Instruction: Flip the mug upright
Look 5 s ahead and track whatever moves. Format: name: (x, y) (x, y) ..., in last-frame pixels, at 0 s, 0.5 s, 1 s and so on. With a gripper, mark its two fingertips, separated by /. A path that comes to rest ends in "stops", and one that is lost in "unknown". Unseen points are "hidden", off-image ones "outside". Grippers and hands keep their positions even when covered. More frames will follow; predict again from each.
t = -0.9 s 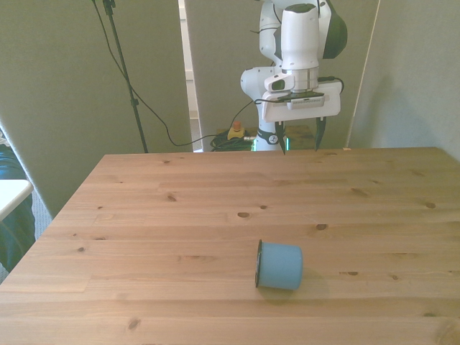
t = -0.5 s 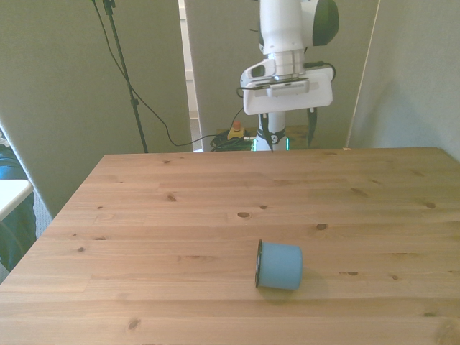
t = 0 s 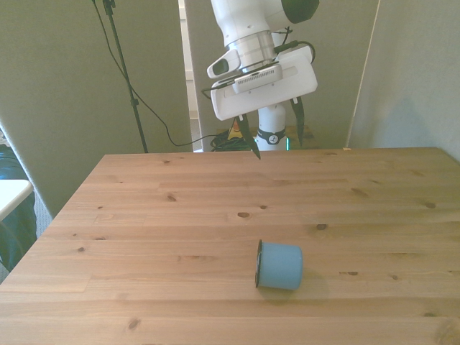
blue enamel mug: (279, 265) (279, 265) (279, 265) (279, 265) (279, 266) (280, 266) (280, 266) (281, 265) (283, 263) (285, 260) (288, 253)
gripper: (259, 155)/(297, 145) (202, 201)/(240, 189) (218, 242)/(252, 227) (243, 262)/(278, 244) (267, 273)/(301, 253) (273, 263)/(304, 238) (267, 256)/(296, 231) (272, 258)/(293, 237) (279, 255)/(288, 246) (286, 248)/(286, 248) (319, 254)/(319, 254)

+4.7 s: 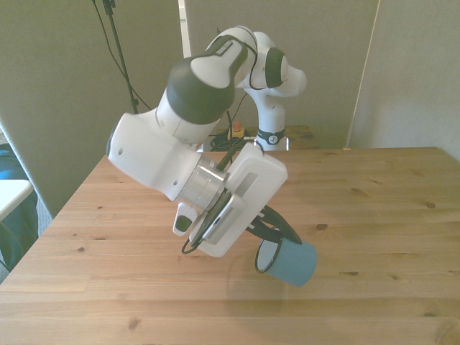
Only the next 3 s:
blue enamel mug: (286, 259) (289, 249) (291, 239) (267, 250) (259, 266) stops
gripper: (296, 243)/(296, 243) (325, 262)/(325, 262) (312, 234)/(312, 234) (288, 249)/(288, 249) (279, 266)/(279, 266) (281, 263)/(282, 263) (268, 238)/(294, 239)

